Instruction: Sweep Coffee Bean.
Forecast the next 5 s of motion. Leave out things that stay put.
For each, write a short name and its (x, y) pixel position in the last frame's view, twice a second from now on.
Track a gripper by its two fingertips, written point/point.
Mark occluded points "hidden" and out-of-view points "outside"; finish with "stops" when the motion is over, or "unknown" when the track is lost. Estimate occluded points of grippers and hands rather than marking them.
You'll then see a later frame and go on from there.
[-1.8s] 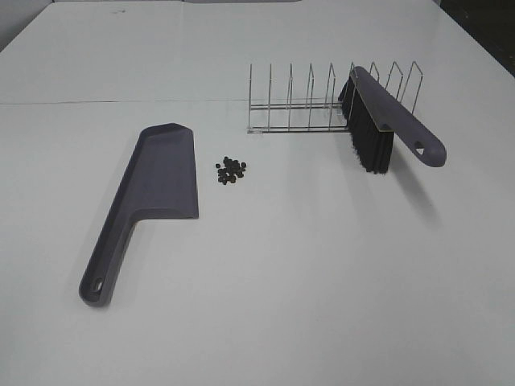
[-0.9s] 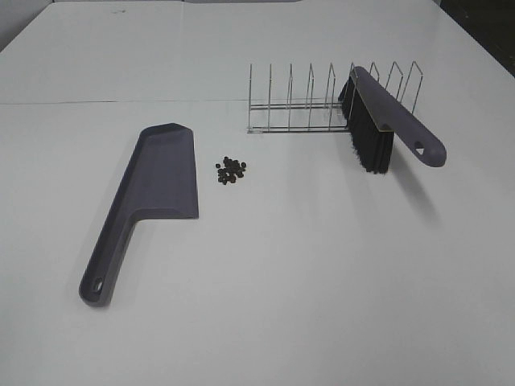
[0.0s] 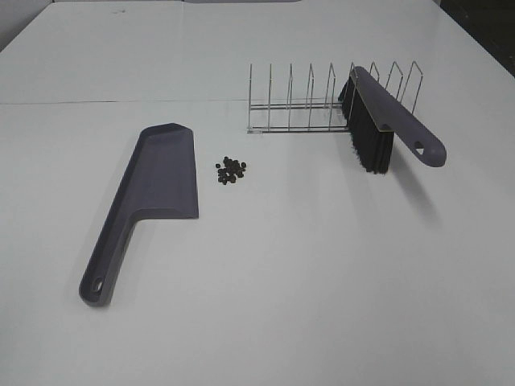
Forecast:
left gripper: outside outside outside outside outside outside outside outside (35, 225)/(100, 221) (63, 249)/(129, 247) (75, 251)/(134, 249)

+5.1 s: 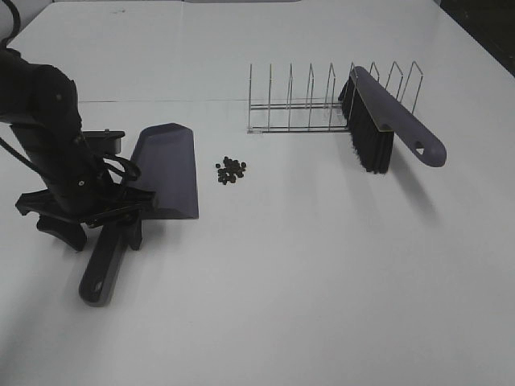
purple-grey dustpan: (146, 199) (143, 198) (136, 178) (134, 177) (133, 177) (131, 175) (133, 172) stops
left gripper: (79, 251)/(135, 249) (94, 246)/(120, 249) (85, 228)/(114, 230) (83, 228)/(112, 229) (81, 227)/(110, 229) (79, 225)/(108, 228) (82, 222)/(110, 225) stops
right gripper: outside outside outside outside outside outside outside (362, 67)/(416, 63) (359, 108)/(402, 107) (367, 121)/(401, 115) (376, 120)/(399, 115)

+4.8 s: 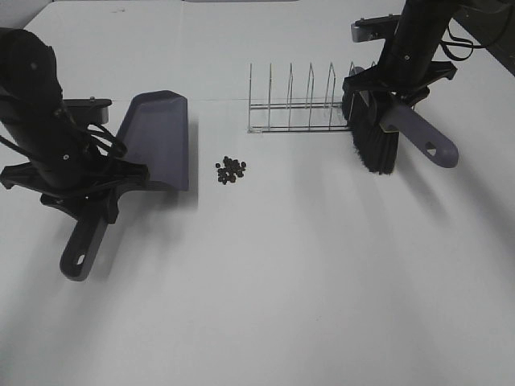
purple-grey dustpan: (134, 170) (134, 170) (136, 175) (138, 180) (140, 184) (139, 195) (138, 205) (139, 213) (146, 212) (153, 212) (157, 211)
hand brush with black bristles: (391, 122) (397, 111) (383, 90) (367, 68) (352, 46) (344, 79) (336, 111) (320, 141) (275, 159) (230, 177) (223, 155)
left gripper: (84, 221)/(112, 224) (84, 221)/(112, 224) (84, 224)/(113, 227) (84, 227)/(113, 232) (85, 231)/(114, 236) (84, 242)/(113, 247) (84, 253)/(113, 258) (85, 261)/(113, 267) (92, 260)/(120, 266) (99, 258)/(127, 264) (103, 257)/(131, 264)
right gripper: (375, 124)/(397, 118) (379, 114)/(402, 109) (361, 94)/(385, 89) (341, 73)/(367, 67) (322, 51)/(348, 46) (316, 83)/(342, 77) (311, 115)/(336, 109) (298, 145)/(322, 138) (253, 166)/(278, 158) (209, 186)/(233, 179) (200, 164)/(225, 156)

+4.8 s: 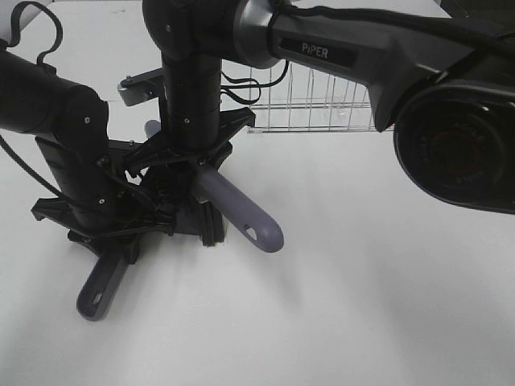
hand brush with black bristles: (204, 188) (251, 104) (302, 37) (371, 79) (421, 118) (416, 124) (411, 129) (398, 121) (390, 111) (386, 112) (384, 108)
right gripper: (183, 199)/(207, 191) (226, 113)/(252, 105) (274, 43)/(300, 35) (347, 86)/(373, 79) (399, 126)/(423, 118) (395, 130)/(419, 122) (391, 133)/(414, 126) (382, 124)/(406, 119) (374, 114)/(397, 110) (371, 115)/(394, 111) (369, 105)/(401, 99)

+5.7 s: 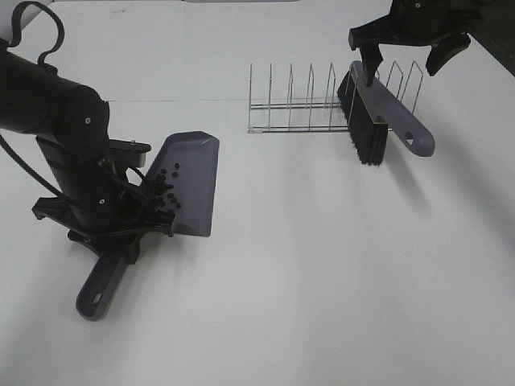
purple-grey dustpan: (157, 211) (157, 211) (173, 209) (190, 207) stops
pile of dark coffee beans: (163, 189) (163, 189) (178, 188) (194, 187) stops
left gripper: (103, 257)/(131, 264) (103, 257)/(131, 264) (120, 255)/(148, 261) (137, 252)/(166, 258) (140, 256)/(171, 261) (89, 187)/(143, 200) outside outside outside outside outside
right gripper: (369, 86)/(431, 76) (412, 97)/(480, 88) outside outside outside outside outside outside outside outside outside

